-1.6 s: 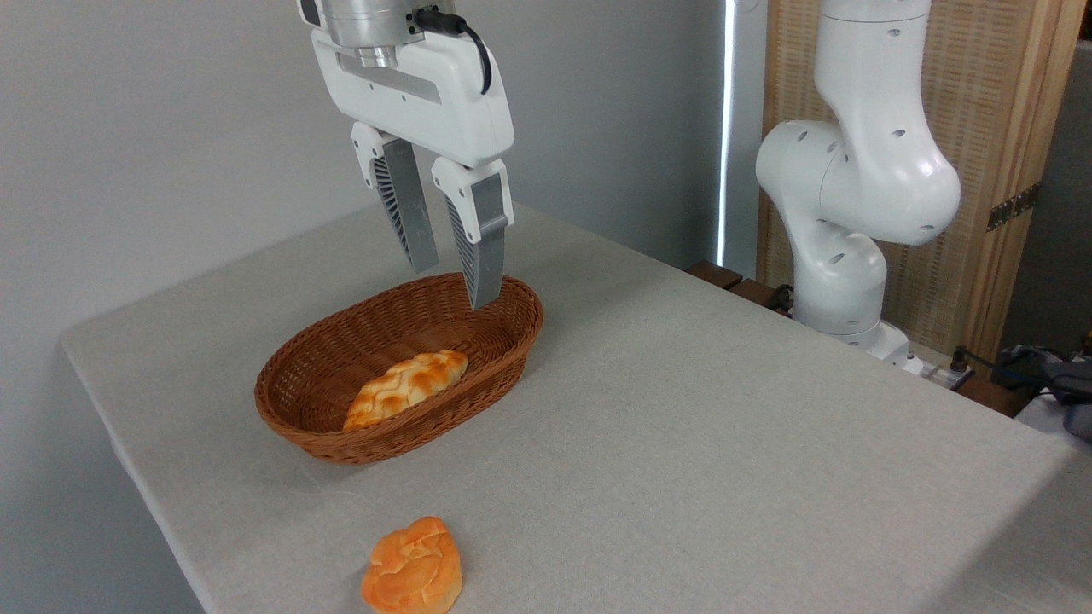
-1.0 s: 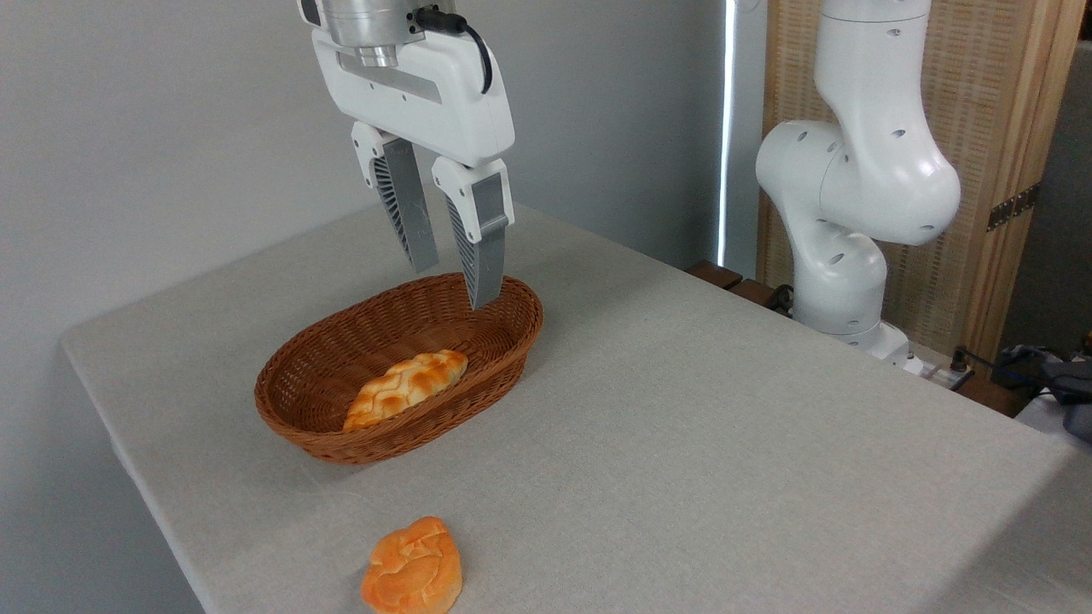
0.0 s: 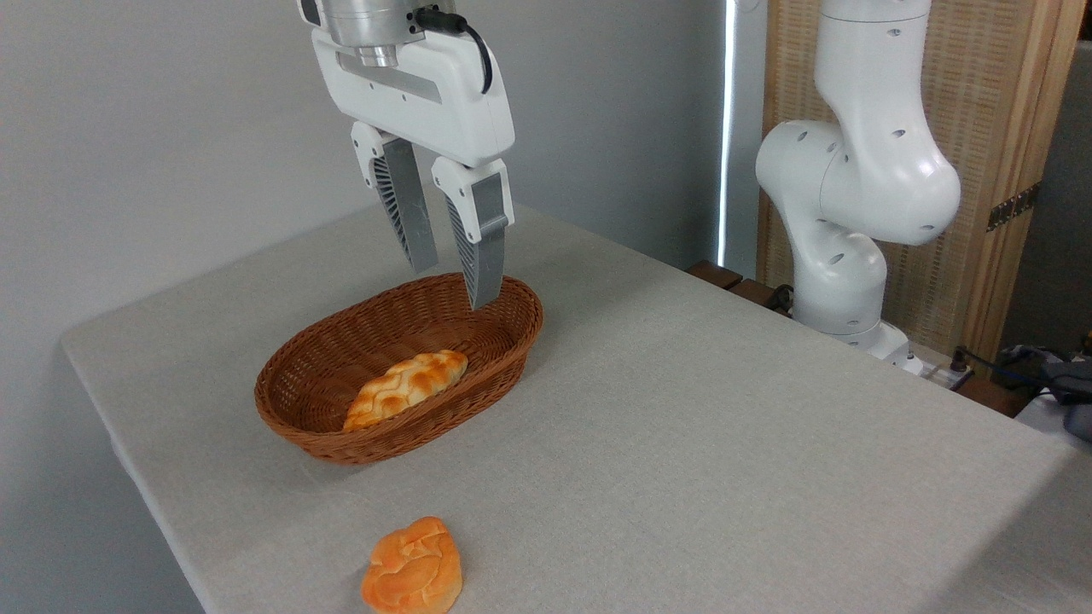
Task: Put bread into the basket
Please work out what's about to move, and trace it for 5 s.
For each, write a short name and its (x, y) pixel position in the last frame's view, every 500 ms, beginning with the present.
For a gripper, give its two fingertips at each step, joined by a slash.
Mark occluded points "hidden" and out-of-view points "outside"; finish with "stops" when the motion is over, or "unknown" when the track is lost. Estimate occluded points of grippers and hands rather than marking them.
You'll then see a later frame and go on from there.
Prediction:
robot gripper: (427, 268)/(485, 305) (416, 296)/(475, 336) (405, 325)/(466, 366) (394, 355)/(457, 399) (384, 387)/(447, 434) (377, 445)/(442, 496) (380, 493)/(441, 546) (384, 518)/(443, 571) (388, 543)/(445, 595) (391, 551)/(442, 599) (395, 554)/(436, 593)

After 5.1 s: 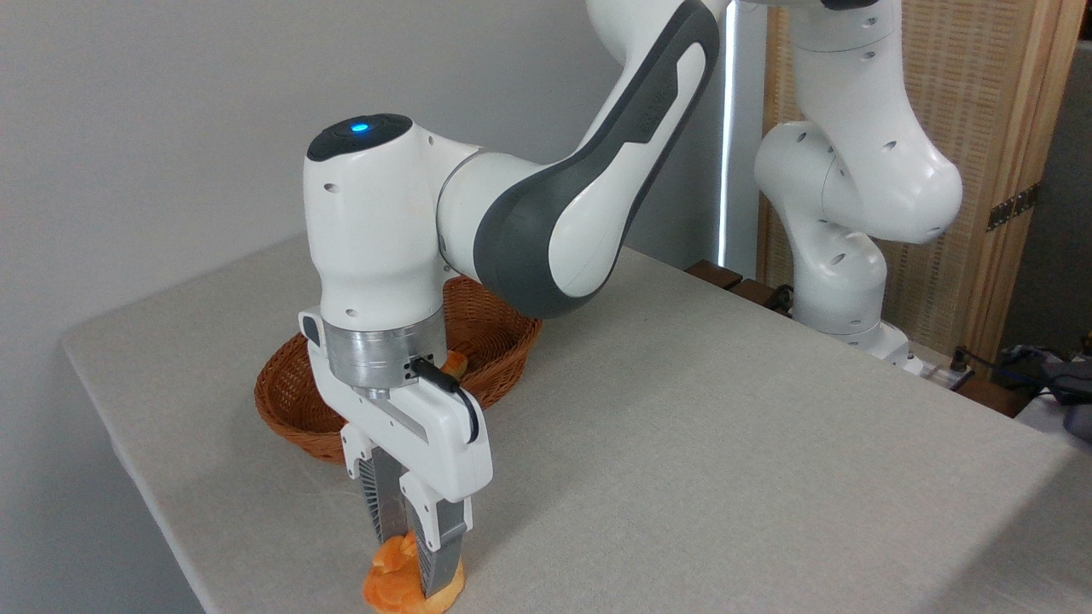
round orange bread roll: (415, 575) (410, 538) (405, 500) (426, 411) (454, 309) (469, 320) (483, 330) stops
robot gripper: (396, 554)/(435, 592) (393, 514)/(428, 547) (390, 474)/(421, 502) (413, 390)/(439, 413) (444, 295)/(462, 314) (444, 292)/(467, 316) (444, 289)/(472, 318) (416, 270)/(454, 304) (389, 255)/(437, 290) (391, 268)/(445, 302) (401, 269)/(454, 304)

